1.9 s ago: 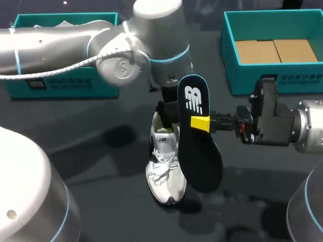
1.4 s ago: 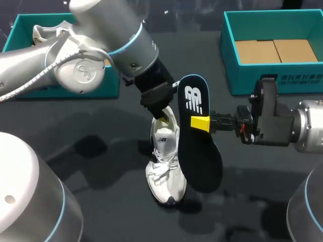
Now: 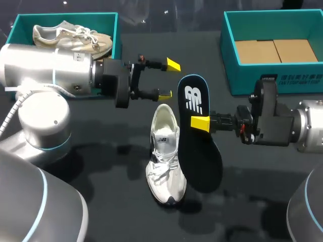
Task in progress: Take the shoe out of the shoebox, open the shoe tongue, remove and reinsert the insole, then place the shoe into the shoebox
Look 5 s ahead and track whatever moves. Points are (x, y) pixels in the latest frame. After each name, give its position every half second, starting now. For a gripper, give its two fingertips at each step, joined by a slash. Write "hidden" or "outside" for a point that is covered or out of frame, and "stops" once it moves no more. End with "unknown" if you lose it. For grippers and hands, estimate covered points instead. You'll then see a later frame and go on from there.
black and blue insole: (198, 135) (212, 126) (222, 116) (221, 104) (223, 91) (217, 85) (208, 82) (197, 81) (192, 81) (189, 80) (188, 80)
robot's left gripper: (179, 71)/(172, 94) (171, 63)/(169, 87) (166, 61)/(164, 85) (165, 60)/(162, 85) (167, 63)/(165, 88) (169, 63)/(166, 89) (171, 67)/(168, 92) (178, 68)/(174, 92) (180, 73)/(178, 85) (185, 75)/(183, 82) (186, 77)/(185, 80)
robot's right gripper: (190, 122)/(190, 122) (194, 116)/(194, 116) (220, 93)/(220, 93) (216, 84)/(215, 85) (217, 70)/(217, 71) (211, 64)/(210, 65) (200, 60)/(199, 61) (186, 63)/(186, 64) (181, 63)/(181, 64) (177, 64)/(177, 65) (177, 65)/(177, 66)

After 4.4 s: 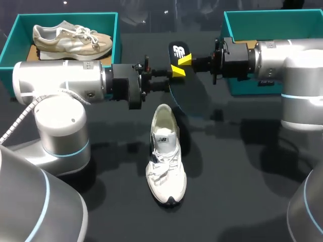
black and blue insole: (189, 80) (188, 81) (187, 79) (170, 77) (150, 81) (140, 83) (137, 78) (136, 72) (137, 68) (144, 75) (150, 83)
robot's left gripper: (184, 75)/(183, 83) (185, 76)/(185, 80) (186, 78)/(185, 79) (169, 75)/(169, 77) (149, 79)/(149, 81) (140, 86)/(140, 88) (138, 84)/(138, 86) (136, 72)/(136, 74) (137, 73)/(137, 73) (146, 73)/(146, 73) (150, 80)/(150, 79)
robot's right gripper: (178, 64)/(178, 65) (177, 65)/(177, 66) (177, 65)/(177, 66) (185, 60)/(184, 78) (196, 65)/(194, 86) stops

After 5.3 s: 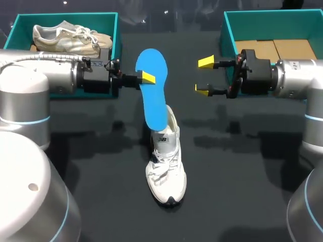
black and blue insole: (153, 88) (160, 89) stops
robot's left gripper: (154, 82)/(154, 81) (161, 83)/(161, 82) stops
robot's right gripper: (198, 66)/(195, 87) (196, 67)/(196, 87) (184, 51)/(195, 74) (165, 43)/(187, 63) (143, 42)/(173, 57) (130, 46)/(164, 55) (127, 50)/(163, 54) (124, 53)/(160, 54) (123, 45)/(160, 48) (146, 36)/(180, 45) (164, 42)/(193, 57)

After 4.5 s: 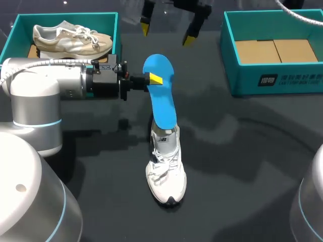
black and blue insole: (161, 90) (161, 90) (161, 90) (161, 90) (161, 89) (157, 80) (151, 69) (143, 60) (136, 57) (135, 59) (135, 61)
robot's left gripper: (162, 83)/(162, 82) (162, 83)/(162, 82) (162, 83)/(162, 82) (162, 83)/(162, 82) (162, 83)/(162, 82) (157, 75)/(157, 75) (153, 69)/(153, 69) (146, 66)/(146, 67) (141, 65)/(141, 66) (138, 63)/(138, 64) (138, 60)/(138, 62)
robot's right gripper: (146, 36)/(180, 45) (164, 42)/(193, 57) (173, 43)/(196, 64) (176, 47)/(191, 70) (179, 50)/(188, 75) (180, 55)/(186, 79) (180, 57)/(185, 81) (181, 57)/(185, 82) (184, 59)/(187, 84) stops

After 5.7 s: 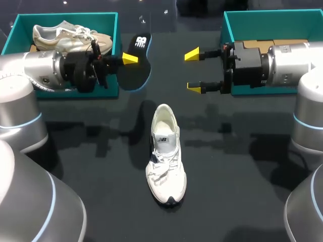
black and blue insole: (136, 65) (142, 67) (148, 70) (151, 69) (155, 68) (157, 68) (158, 68) (158, 69) (161, 71) (163, 73) (168, 73)
robot's left gripper: (138, 62)/(138, 64) (139, 66)/(139, 68) (149, 70)/(149, 72) (151, 68)/(152, 69) (156, 67)/(156, 68) (158, 66)/(158, 68) (158, 67)/(159, 68) (159, 68)/(159, 69) (158, 69)/(158, 72) (143, 65)/(141, 84) (126, 71)/(122, 96)
robot's right gripper: (184, 60)/(187, 85) (182, 60)/(185, 84) (170, 62)/(175, 85) (164, 67)/(167, 81) (158, 70)/(160, 82) (154, 73)/(156, 82) (153, 73)/(155, 82) (153, 75)/(155, 82) (154, 78)/(155, 79) (161, 80)/(161, 82) (166, 83)/(167, 84)

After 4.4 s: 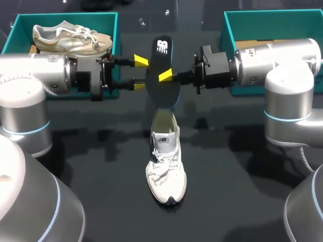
black and blue insole: (163, 73) (167, 73) (171, 74) (174, 73) (176, 73) (178, 74) (180, 76) (181, 78) (175, 79) (173, 77) (171, 77)
robot's left gripper: (147, 65)/(145, 82) (129, 70)/(126, 94) (123, 78)/(111, 102) (124, 88)/(107, 111) (123, 94)/(102, 116) (127, 99)/(107, 121) (133, 108)/(124, 130) (141, 115)/(135, 136) (145, 116)/(139, 137) (146, 117)/(140, 138) (149, 117)/(144, 138)
robot's right gripper: (159, 80)/(159, 81) (165, 83)/(166, 84) (169, 82)/(169, 83) (170, 79)/(170, 80) (174, 80)/(174, 81) (178, 79)/(178, 80) (183, 85)/(183, 85) (178, 90)/(178, 90) (172, 91)/(172, 91) (170, 90)/(170, 90) (165, 90)/(165, 90)

